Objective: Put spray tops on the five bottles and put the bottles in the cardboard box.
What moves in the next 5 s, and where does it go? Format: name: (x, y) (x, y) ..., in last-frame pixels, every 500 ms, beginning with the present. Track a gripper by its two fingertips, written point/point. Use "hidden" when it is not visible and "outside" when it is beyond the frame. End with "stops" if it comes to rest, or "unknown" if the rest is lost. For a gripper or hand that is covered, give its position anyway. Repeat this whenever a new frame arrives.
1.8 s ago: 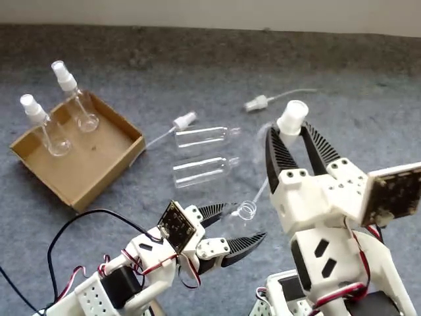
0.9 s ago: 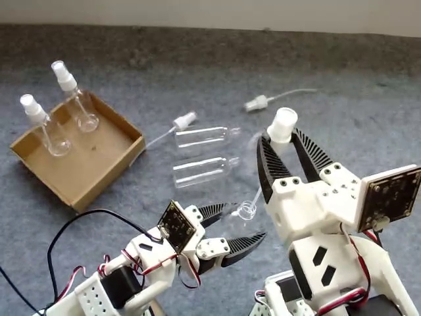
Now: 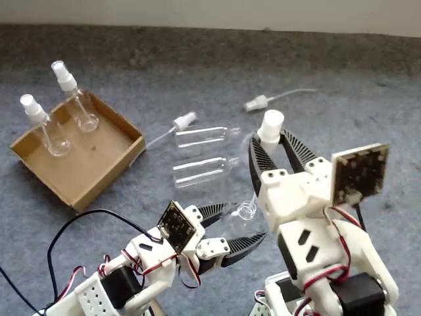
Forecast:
white spray top with tube: (268, 139) (250, 162) (237, 182) (245, 185) (251, 181) (251, 181) (251, 181) (250, 184) (244, 176) (237, 165) (207, 132)
clear plastic bottle: (233, 223) (224, 215) (218, 208) (220, 209) (223, 207) (223, 207) (223, 207) (222, 208) (218, 201) (213, 192) (190, 163)
left gripper: (237, 203)/(266, 232) (225, 195)/(255, 222) (216, 189)/(247, 215) (221, 189)/(251, 214) (226, 186)/(257, 210) (226, 186)/(257, 210) (226, 186)/(257, 210) (226, 187)/(257, 211) (217, 180)/(252, 202) (207, 172)/(246, 190) (181, 142)/(225, 155)
right gripper: (253, 135)/(281, 129) (236, 161)/(262, 153) (224, 184)/(248, 174) (238, 189)/(264, 178) (262, 179)/(291, 169) (282, 159)/(314, 152) (298, 134)/(328, 132) (274, 140)/(297, 136) (288, 138)/(302, 135) (314, 132)/(318, 130) (281, 138)/(285, 136)

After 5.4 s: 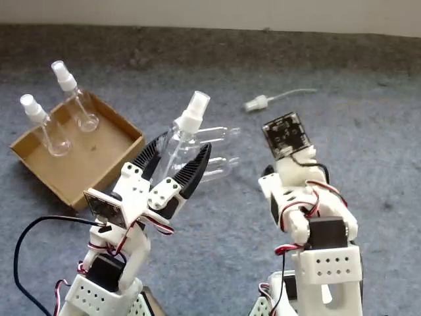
white spray top with tube: (191, 121) (185, 118) (183, 117) (177, 117) (174, 117) (176, 117) (175, 117) (173, 118) (164, 118) (154, 124) (149, 131)
clear plastic bottle: (176, 155) (172, 153) (171, 152) (168, 151) (166, 151) (167, 151) (167, 151) (166, 151) (162, 150) (162, 146) (170, 144)
left gripper: (169, 131)/(210, 143) (166, 126)/(209, 138) (164, 124)/(208, 137) (159, 121)/(205, 135) (157, 120)/(203, 135) (158, 121)/(204, 135) (157, 121)/(204, 136) (155, 121)/(202, 136) (147, 120)/(196, 134) (139, 124)/(195, 132) (139, 126)/(196, 133)
right gripper: (267, 167)/(271, 165) (263, 159)/(267, 157) (240, 171)/(244, 169) (201, 183)/(205, 180) (178, 200)/(182, 195) (174, 205)/(177, 200) (167, 209)/(171, 203) (160, 211)/(164, 204) (152, 213)/(159, 202) (173, 181)/(178, 176) (179, 174)/(184, 170)

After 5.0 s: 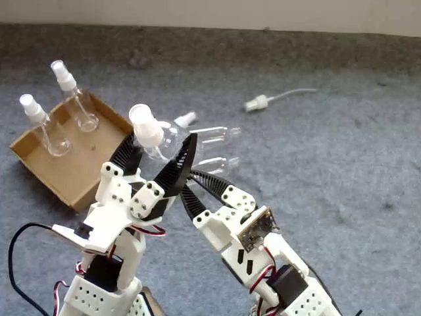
white spray top with tube: (149, 131) (150, 135) (148, 138) (149, 138) (149, 137) (121, 130) (63, 123) (77, 123) (78, 116) (89, 103) (93, 99)
clear plastic bottle: (170, 144) (176, 140) (178, 138) (179, 138) (178, 137) (151, 129) (93, 122) (90, 135) (88, 136) (97, 125) (101, 122)
left gripper: (139, 126)/(196, 133) (146, 124)/(199, 132) (146, 124)/(199, 132) (148, 124)/(200, 133) (146, 124)/(197, 131) (114, 121)/(167, 118) (56, 118)/(102, 105) (64, 126)/(109, 113) (64, 126)/(111, 113) (77, 113)/(120, 103) (81, 109)/(123, 100)
right gripper: (179, 174)/(184, 170) (189, 165)/(195, 162) (195, 160)/(200, 157) (198, 158)/(202, 156) (209, 144)/(213, 142) (204, 151)/(208, 149) (199, 159)/(203, 157) stops

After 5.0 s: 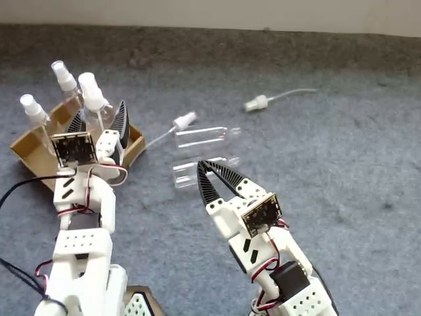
white spray top with tube: (93, 99) (101, 97) (104, 98) (103, 100) (104, 101) (108, 101) (107, 105) (106, 108) stops
clear plastic bottle: (101, 122) (108, 122) (111, 122) (110, 123) (111, 123) (111, 123) (111, 126) (111, 129) (112, 131) stops
left gripper: (81, 109)/(123, 100) (90, 109)/(128, 103) (93, 109)/(130, 103) (92, 110)/(127, 107) (95, 111)/(128, 108) (95, 113)/(130, 108) (95, 115)/(130, 111) (93, 118)/(129, 113) (94, 124)/(130, 119) (95, 128)/(131, 125) (96, 132)/(132, 129)

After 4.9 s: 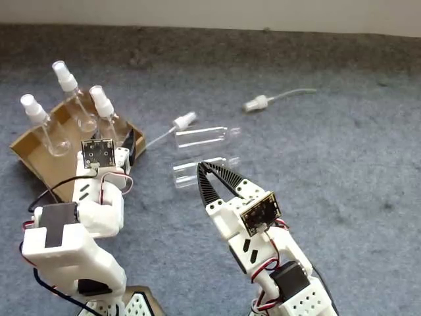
left gripper: (96, 131)/(132, 128) (97, 134)/(132, 133) (98, 142)/(136, 140) (100, 151)/(142, 147) (108, 160)/(154, 158) (126, 157)/(166, 167) (153, 156)/(182, 180) (182, 155)/(196, 189) (199, 148)/(205, 182) (207, 150)/(212, 185) (210, 152)/(214, 187)
right gripper: (199, 163)/(203, 161) (199, 163)/(203, 161) (212, 168)/(221, 164) (229, 174)/(244, 168) (251, 180)/(273, 174) (267, 191)/(294, 188) (273, 205)/(301, 204) (272, 200)/(301, 201) stops

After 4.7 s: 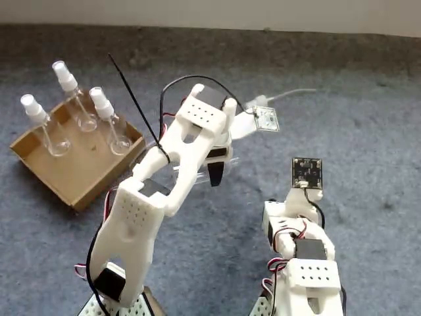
clear plastic bottle: (204, 170) (204, 170) (205, 169) (205, 171) (205, 172) (210, 170) (219, 151) (224, 127) (205, 111) (184, 129) (168, 139)
left gripper: (210, 151)/(215, 186) (210, 152)/(214, 188) (210, 156)/(211, 182) (209, 159)/(210, 187) (210, 160)/(210, 190) (216, 158)/(215, 187) (219, 139)/(232, 164) (217, 115)/(245, 135) (196, 97)/(231, 113) (176, 120)/(210, 136) (160, 128)/(193, 143)
right gripper: (272, 199)/(301, 201) (272, 199)/(301, 201) (272, 199)/(301, 201) (272, 199)/(301, 201) (272, 199)/(301, 201) (272, 199)/(301, 201) (272, 199)/(301, 201) (272, 199)/(301, 201) (272, 194)/(302, 196) (275, 176)/(304, 177) (275, 176)/(303, 176)

